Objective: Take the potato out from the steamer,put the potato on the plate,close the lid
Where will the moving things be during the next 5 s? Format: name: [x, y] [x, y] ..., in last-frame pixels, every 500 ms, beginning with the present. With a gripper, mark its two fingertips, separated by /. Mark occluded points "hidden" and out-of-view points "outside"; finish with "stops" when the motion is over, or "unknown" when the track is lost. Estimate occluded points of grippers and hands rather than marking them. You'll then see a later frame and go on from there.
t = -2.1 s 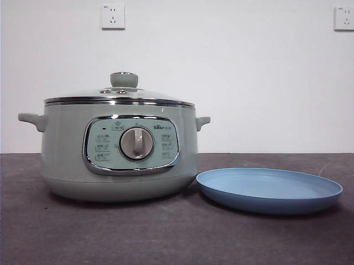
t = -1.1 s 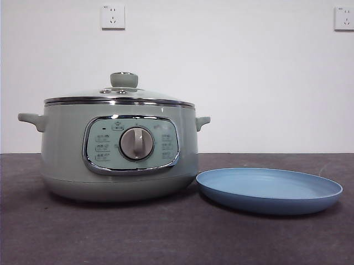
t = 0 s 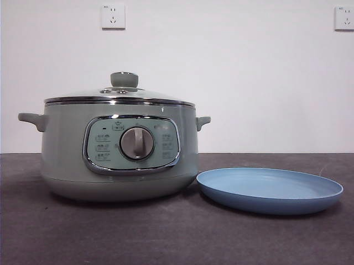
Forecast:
glass steamer lid: [119, 93] [119, 93] [119, 93] [119, 93] [119, 93] [119, 93] [119, 93] [122, 72] [126, 39] hidden hidden
left gripper: outside outside [87, 1]/[127, 0] [98, 43]/[139, 26] [101, 72]/[142, 58] [103, 78]/[140, 67] [108, 84]/[140, 77] [112, 62]/[142, 59] [115, 23]/[142, 21] outside outside

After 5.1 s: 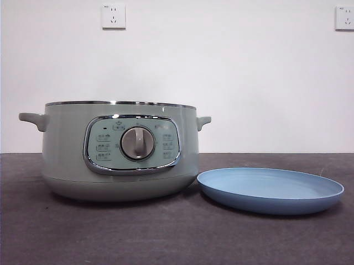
brown potato: hidden hidden hidden hidden hidden hidden [280, 34] [269, 145] [272, 178] [269, 177] [269, 177]
right gripper: outside [112, 0]/[154, 7] [94, 74]/[138, 87] [94, 132]/[136, 138] [123, 126]/[149, 127] outside outside [249, 135]/[277, 134] [251, 162]/[280, 163] [246, 105]/[292, 117] [277, 0]/[320, 7]

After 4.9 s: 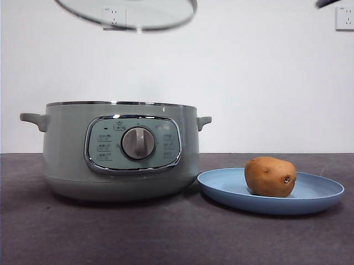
glass steamer lid: [125, 2] [132, 39] [133, 60] [130, 81] [127, 88] [123, 91] [125, 92] [123, 93] stops
left gripper: outside [127, 19]/[153, 23] [127, 42]/[153, 45] [124, 64]/[151, 66] [122, 73]/[148, 75] [117, 81]/[142, 83] [118, 85]/[143, 84] [115, 87]/[142, 85] [104, 90]/[141, 86] outside outside
right gripper: [274, 0]/[317, 7] [289, 0]/[332, 7] [293, 0]/[335, 9] [293, 0]/[335, 9] [293, 0]/[335, 9] [293, 0]/[335, 9] [293, 0]/[336, 9] [293, 0]/[336, 10] [297, 0]/[340, 14] [294, 0]/[337, 12] [284, 0]/[327, 4]

